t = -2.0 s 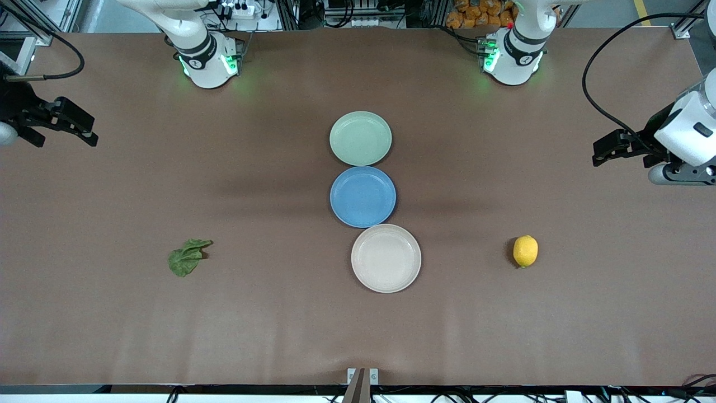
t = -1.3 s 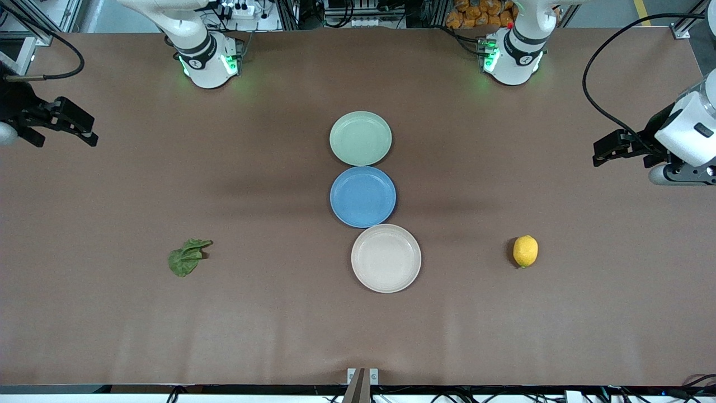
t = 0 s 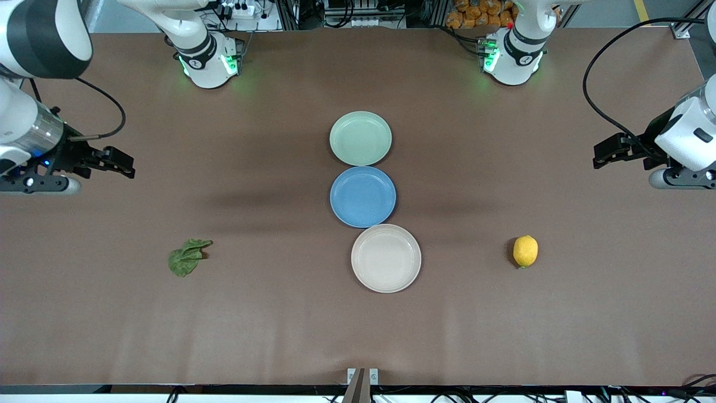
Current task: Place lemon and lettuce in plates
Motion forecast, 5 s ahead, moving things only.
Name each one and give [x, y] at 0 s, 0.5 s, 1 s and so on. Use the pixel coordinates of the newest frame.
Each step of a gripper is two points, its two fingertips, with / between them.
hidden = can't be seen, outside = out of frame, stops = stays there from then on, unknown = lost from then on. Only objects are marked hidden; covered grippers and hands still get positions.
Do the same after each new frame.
green lettuce leaf: [188, 257] [188, 257] [188, 257] [188, 257] [188, 257] [188, 257] [188, 257] [188, 257] [187, 257] [182, 255] [207, 245]
robot's left gripper: [596, 165]/[642, 166] [596, 166]/[642, 166] [597, 166]/[643, 167] [596, 173]/[641, 173] [589, 207]/[631, 206] [570, 231]/[608, 230] [542, 244]/[577, 244] [525, 250]/[556, 250] [514, 255]/[543, 255] [502, 250]/[530, 251] [503, 252]/[531, 252]
robot's right gripper: [92, 175]/[133, 175] [114, 202]/[151, 203] [127, 222]/[161, 224] [138, 242]/[170, 244] [148, 254]/[178, 256] [152, 253]/[181, 256] [162, 254]/[190, 257] [170, 253]/[197, 256] [172, 252]/[199, 255] [182, 253]/[190, 255] [197, 253]/[198, 253]

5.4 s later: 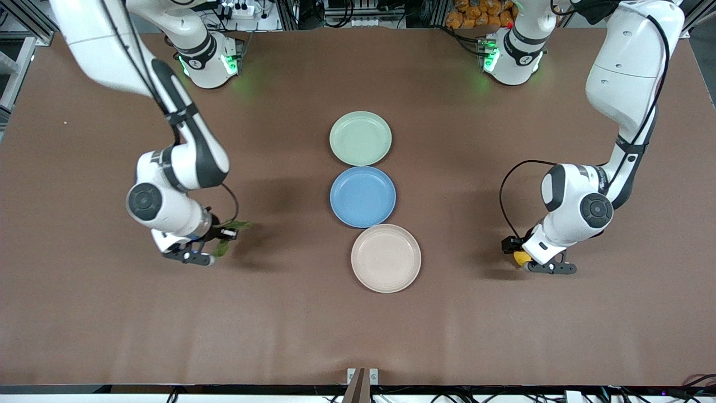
green lettuce leaf: [226, 237] [264, 212] [289, 198] [321, 172] [344, 150] [356, 141] [357, 145] stops
yellow lemon: [525, 252] [526, 252] [521, 250] [480, 249] [437, 257] [408, 262] [398, 261] [389, 259] stops
robot's left gripper: [505, 251]/[530, 253] [510, 251]/[529, 253] [510, 247]/[530, 249] [464, 248]/[484, 248] [412, 253]/[431, 250] [394, 267]/[412, 264] [380, 264]/[398, 261] [375, 260]/[395, 257] [375, 263]/[402, 260] [393, 265]/[421, 260] [435, 262]/[466, 258]
robot's right gripper: [226, 237]/[227, 237] [266, 210]/[267, 211] [288, 197]/[289, 198] [315, 177]/[317, 177] [344, 147]/[345, 148] [356, 130]/[357, 131] [347, 130]/[361, 138] [331, 143]/[356, 158] [298, 173]/[325, 188] [246, 203]/[273, 217] [194, 218]/[223, 229]

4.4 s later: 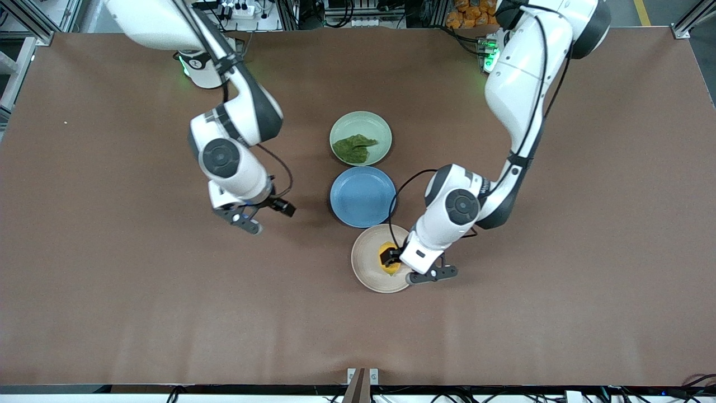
robot's left gripper: [385, 264]/[414, 260] [425, 264]/[456, 259] [460, 259]/[492, 258] [517, 252]/[550, 253] [529, 243]/[563, 244] [543, 219]/[580, 220] [554, 185]/[594, 186] [562, 176]/[603, 177] [584, 157]/[629, 158] [597, 154]/[645, 154] [592, 167]/[639, 168]
robot's right gripper: [261, 196]/[288, 211] [205, 216]/[234, 228] [171, 215]/[202, 222] [155, 202]/[188, 207] [131, 202]/[169, 204] [91, 197]/[137, 194] [40, 177]/[92, 176] [30, 155]/[83, 154] [40, 149]/[86, 148] stops

